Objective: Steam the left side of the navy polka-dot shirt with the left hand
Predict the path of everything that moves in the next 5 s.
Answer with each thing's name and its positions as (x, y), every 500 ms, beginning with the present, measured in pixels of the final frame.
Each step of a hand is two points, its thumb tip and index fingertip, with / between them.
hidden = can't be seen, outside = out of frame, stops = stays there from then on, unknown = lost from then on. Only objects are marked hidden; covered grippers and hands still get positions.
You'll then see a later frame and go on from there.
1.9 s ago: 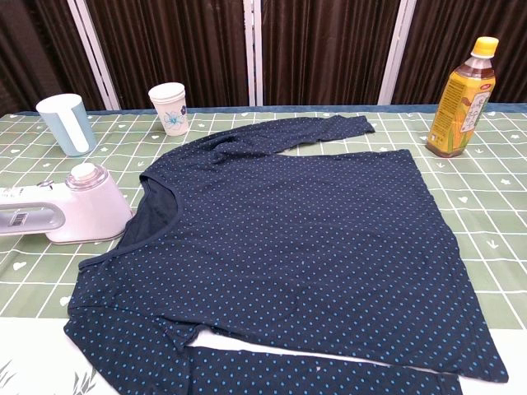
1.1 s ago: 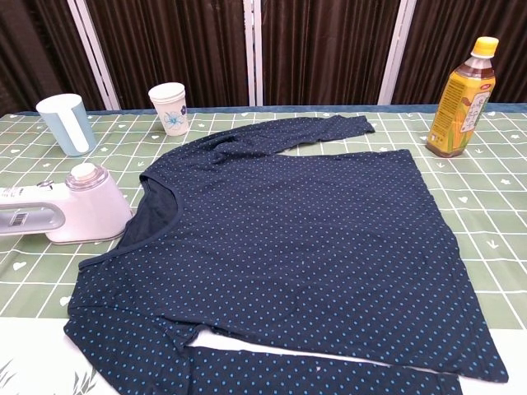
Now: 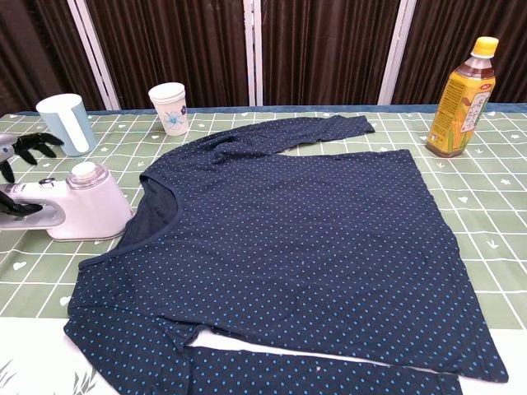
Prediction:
pale pink handheld steam iron: (64, 205) (60, 202) (59, 189) (116, 168) (164, 179) (199, 212) (226, 230) (252, 247) (251, 246) (213, 234) (172, 227)
left robot hand: (42, 207)/(63, 143) (42, 202)/(40, 179) (40, 191)/(36, 167) (100, 168)/(100, 140) (151, 178)/(154, 151) (187, 209)/(192, 185) (215, 228)/(219, 203) (240, 243)/(247, 217) (240, 241)/(248, 215) (203, 230)/(210, 204) (161, 226)/(168, 201)

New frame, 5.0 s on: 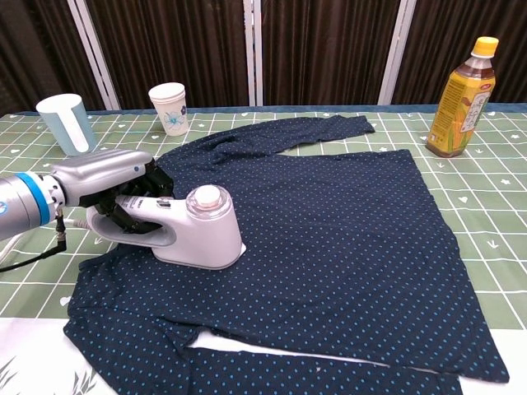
pale pink handheld steam iron: (172, 227) (206, 244) (242, 259) (213, 241) (176, 225) (198, 239) (239, 255) (217, 248) (170, 229) (107, 174) (56, 179)
left robot hand: (161, 226)/(168, 201) (195, 244)/(201, 217) (230, 259)/(237, 231) (204, 244)/(210, 217) (170, 229)/(176, 203) (191, 245)/(197, 217) (232, 258)/(239, 230) (209, 251)/(218, 223) (165, 232)/(172, 207) (106, 179)/(106, 153) (51, 185)/(47, 160)

